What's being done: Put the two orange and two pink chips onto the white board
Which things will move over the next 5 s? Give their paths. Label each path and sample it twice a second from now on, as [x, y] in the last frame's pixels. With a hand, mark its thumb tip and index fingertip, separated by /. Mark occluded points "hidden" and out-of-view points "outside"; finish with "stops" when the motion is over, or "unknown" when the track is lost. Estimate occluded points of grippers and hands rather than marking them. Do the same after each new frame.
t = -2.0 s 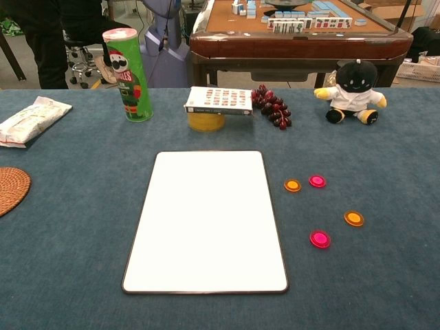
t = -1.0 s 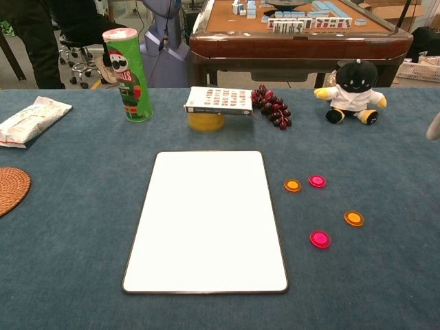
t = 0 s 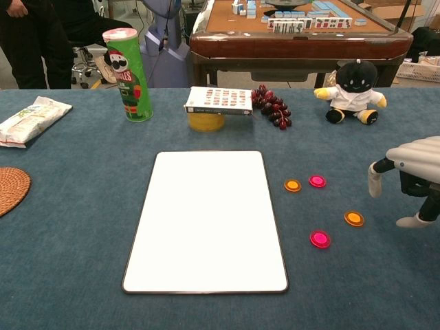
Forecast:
orange chip: [354, 219] [354, 219] [354, 219] [355, 219] [352, 217] [298, 195] [249, 205] [236, 229] [234, 234] stops
grey robot hand: [399, 223]/[375, 195] [379, 226]/[359, 201] [368, 230]/[350, 207] [362, 229]/[348, 210] [358, 227]/[346, 208] [305, 205]/[292, 186] [257, 215]/[244, 195] [246, 223]/[218, 189] [277, 198]/[252, 164] [298, 190]/[278, 165] [300, 193]/[285, 172]

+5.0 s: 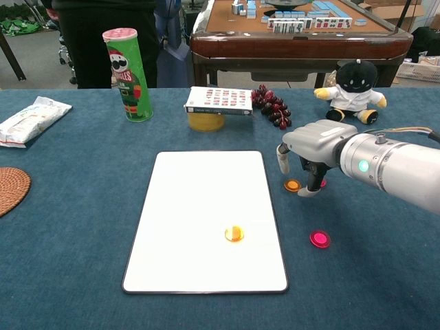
orange chip: [292, 186] [292, 186] [291, 185] [278, 181] [247, 180] [229, 189] [227, 194] stops
grey robot hand: [300, 193]/[285, 172] [298, 193]/[287, 175] [296, 194]/[286, 178] [281, 190]/[273, 174] [252, 190]/[242, 171] [249, 199]/[235, 178] [281, 204]/[261, 179] [332, 234]/[306, 207] [335, 247]/[309, 221] [333, 251]/[311, 228] [323, 246]/[304, 224]

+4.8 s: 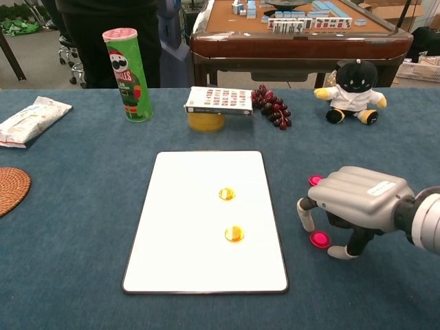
pink chip: [320, 239] [303, 225] [280, 212] [230, 201] [191, 209] [164, 216] [164, 223] [166, 228] stops
grey robot hand: [330, 252]/[310, 230] [312, 237]/[295, 216] [287, 223]/[274, 203] [236, 211]/[224, 192] [197, 219]/[185, 200] [169, 226]/[159, 207] [171, 232]/[157, 209] [177, 232]/[154, 201] [245, 201]/[223, 171] [311, 177]/[289, 150] [331, 183]/[313, 159]

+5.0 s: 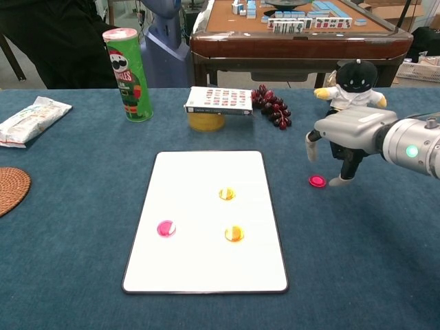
pink chip: [317, 181] [317, 181] [316, 181] [308, 178] [261, 164] [207, 171] [180, 183] [172, 192] [168, 203] [167, 210] [167, 210]
grey robot hand: [331, 183]/[313, 159] [333, 190]/[319, 171] [326, 190]/[315, 173] [313, 186]/[303, 172] [266, 173]/[257, 157] [211, 181]/[203, 164] [184, 192]/[177, 175] [176, 202]/[168, 185] [174, 210]/[161, 187] [190, 200]/[169, 169] [286, 165]/[259, 132]

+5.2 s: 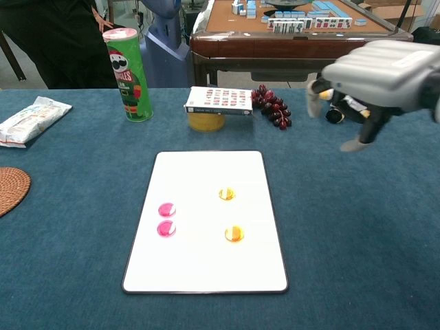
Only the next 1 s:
robot's right hand: [349, 130] outside outside

